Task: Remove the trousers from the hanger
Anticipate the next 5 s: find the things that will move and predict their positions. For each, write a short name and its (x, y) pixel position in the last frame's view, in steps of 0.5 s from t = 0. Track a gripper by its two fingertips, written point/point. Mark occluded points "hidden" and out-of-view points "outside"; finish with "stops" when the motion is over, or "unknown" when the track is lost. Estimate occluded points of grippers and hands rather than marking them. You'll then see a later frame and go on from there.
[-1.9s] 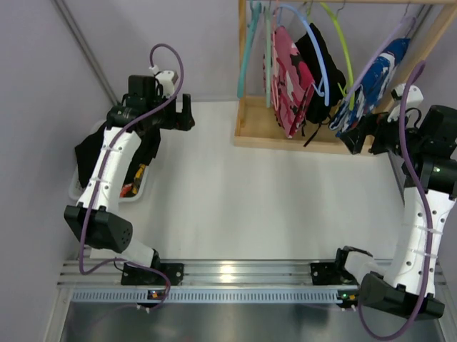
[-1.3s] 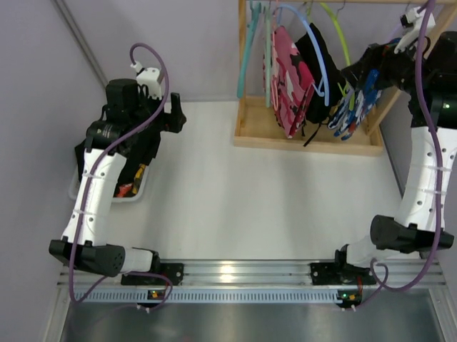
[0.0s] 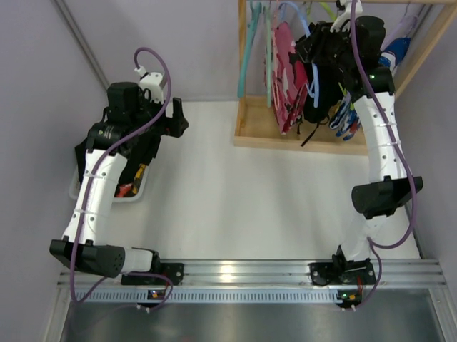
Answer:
pink camouflage trousers: (288, 78) (288, 84) (285, 92) (287, 88) (286, 80) (284, 78) (286, 77) (284, 74) (290, 95) (302, 118) (311, 128)
light blue hanger: (304, 51) (302, 54) (301, 56) (301, 55) (298, 53) (299, 53) (302, 51) (309, 51) (311, 70) (321, 96) (329, 108)
robot's left gripper: (161, 118)/(187, 125) (163, 119)/(188, 124) (165, 118)/(190, 121) (165, 118)/(190, 121) (165, 118)/(190, 121) (165, 119)/(190, 122) (164, 118)/(189, 121) (162, 112)/(187, 115) (172, 130)/(195, 145) (216, 159)/(230, 182) (269, 160)/(284, 185)
robot's right gripper: (296, 46)/(307, 46) (291, 45)/(300, 45) (291, 35)/(298, 37) (287, 42)/(295, 46) (289, 40)/(293, 48) (286, 47)/(286, 47) (286, 42)/(286, 42) (292, 36)/(292, 37) (299, 65)/(299, 65) (309, 92)/(309, 92) (317, 98)/(317, 98)

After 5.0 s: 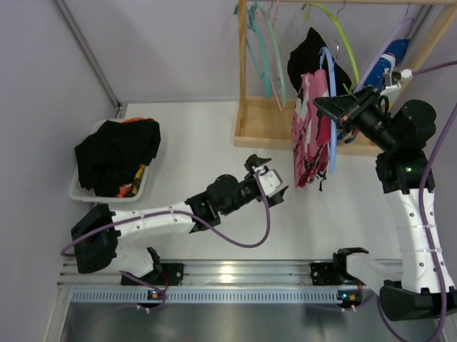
pink camouflage trousers: (311, 128) (313, 126) (314, 125) (313, 124) (313, 124) (313, 126) (313, 128) (306, 146) (300, 155) (293, 138) (283, 132)
light blue hanger: (330, 108) (333, 105) (334, 104) (334, 103) (334, 103) (333, 105) (332, 108) (327, 125) (326, 137) (322, 149) (321, 148)
robot's left gripper: (272, 160)/(287, 186) (284, 164)/(299, 188) (290, 160)/(306, 181) (283, 149)/(301, 168) (284, 139)/(304, 157) (293, 126)/(316, 146) (306, 125)/(313, 132) (303, 137)/(306, 140) (293, 130)/(296, 134) (282, 113)/(286, 117) (269, 107)/(273, 112)
robot's right gripper: (317, 98)/(317, 98) (320, 92)/(320, 92) (321, 91)/(321, 91) (322, 89)/(322, 89) (321, 89)/(321, 89) (319, 92)/(319, 93) (319, 94)/(319, 95) (314, 118)/(314, 118) (313, 132)/(313, 132) (312, 141)/(312, 142) (311, 142)/(311, 142)

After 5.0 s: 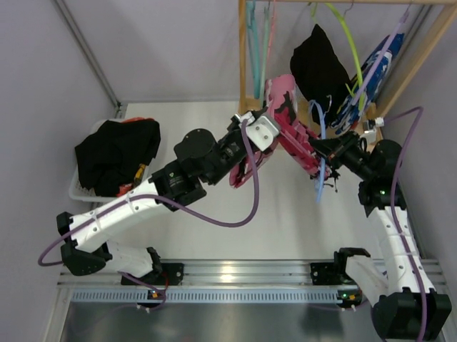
pink camouflage trousers: (282, 131) (218, 106) (168, 120) (87, 149) (68, 167) (91, 160) (110, 153) (116, 152) stops
light blue hanger: (321, 148) (321, 162) (321, 162) (322, 161) (322, 160) (322, 159) (323, 157) (324, 154) (325, 152) (322, 160) (319, 180)
robot's left gripper: (267, 107)/(271, 112) (198, 68)/(204, 71) (147, 84)/(153, 85) (41, 118)/(47, 115) (18, 151)/(24, 147) (58, 136)/(64, 134) (105, 116)/(110, 116) (116, 113)/(141, 115) (117, 106)/(149, 107) (136, 109)/(165, 112) (136, 110)/(166, 113)
robot's right gripper: (311, 142)/(311, 142) (308, 158)/(308, 158) (308, 158)/(308, 158) (308, 155)/(308, 156) (308, 156)/(308, 156) (308, 155)/(308, 155) (308, 150)/(308, 150) (310, 145)/(311, 146) (310, 147)/(310, 147) (304, 146)/(304, 146) (302, 176)/(302, 176)

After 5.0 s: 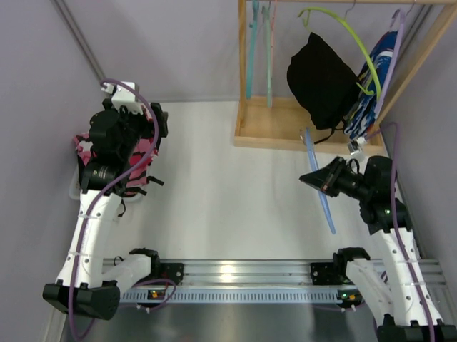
light blue hanger: (319, 180) (316, 146) (310, 112) (304, 81) (297, 74) (297, 53) (292, 54) (293, 56) (285, 55) (288, 56) (288, 56)
lime green hanger: (347, 50) (346, 50) (342, 52) (335, 55) (333, 55) (337, 58) (339, 56) (336, 58) stops
robot's right gripper: (301, 177)/(302, 177) (294, 148)/(294, 149) (294, 106)/(294, 106) (288, 66)/(288, 66) (281, 66)/(281, 66) (282, 33)/(282, 34) (276, 37)/(276, 38) (279, 41)/(281, 56) (288, 59)/(296, 75) (339, 53)/(346, 68) (335, 46)/(340, 61)

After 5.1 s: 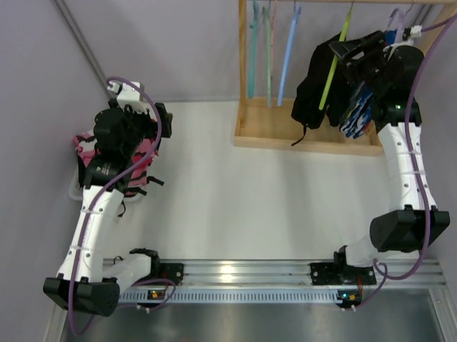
black trousers: (323, 83) (321, 82) (319, 73) (317, 69) (315, 86) (312, 117) (315, 133) (315, 136) (313, 139) (305, 146) (302, 151)
lime green hanger: (336, 58) (334, 57) (331, 51) (333, 55) (333, 69) (327, 103) (327, 119) (326, 123) (325, 125) (321, 129) (319, 132)
robot's left gripper: (142, 111)/(171, 115) (143, 112)/(172, 115) (143, 112)/(171, 115) (142, 112)/(171, 117) (171, 121)/(196, 137) (241, 155)/(254, 182) (292, 149)/(307, 175) (307, 144)/(321, 164) (308, 147)/(310, 150) (301, 136)/(303, 138) (302, 128)/(304, 131)
robot's right gripper: (334, 44)/(338, 58) (330, 35)/(330, 38) (325, 29)/(325, 29) (327, 33)/(327, 33) (325, 56)/(325, 56) (319, 89)/(319, 89) (317, 107)/(317, 107) (316, 110)/(316, 110) (315, 111)/(315, 111) (312, 120)/(312, 120) (311, 120)/(311, 120)

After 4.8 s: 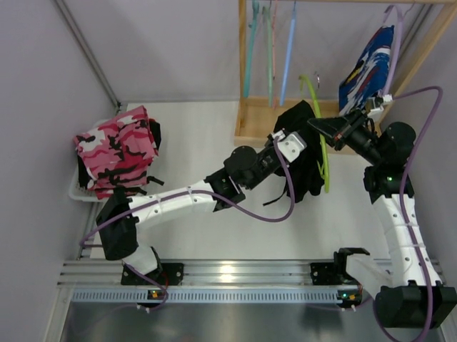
light blue hanger: (288, 55) (288, 55) (288, 55) (288, 55) (288, 55) (279, 45) (273, 44) (276, 46) (278, 47) stops
black trousers: (301, 150) (303, 151) (305, 150) (303, 144) (300, 129) (248, 94) (193, 95) (122, 134) (60, 179) (81, 160) (93, 154)
lime green hanger: (318, 132) (319, 132) (320, 134) (319, 143) (320, 152) (320, 157) (320, 156) (320, 153) (320, 148) (321, 146) (322, 140)
robot's left gripper: (301, 131)/(303, 134) (300, 129)/(302, 132) (302, 119)/(305, 122) (305, 113)/(308, 116) (299, 97)/(302, 100) (223, 48)/(229, 50) (155, 64)/(160, 64) (51, 102)/(56, 100) (23, 146)/(27, 143) (56, 120)/(60, 119) (99, 115)/(102, 114)
robot's right gripper: (311, 120)/(311, 120) (311, 120)/(311, 120) (312, 122)/(312, 122) (310, 130)/(310, 130) (308, 140)/(308, 140) (309, 145)/(309, 145) (309, 145)/(309, 145) (310, 141)/(310, 141) (309, 137)/(309, 137) (309, 134)/(309, 134) (311, 131)/(311, 131)

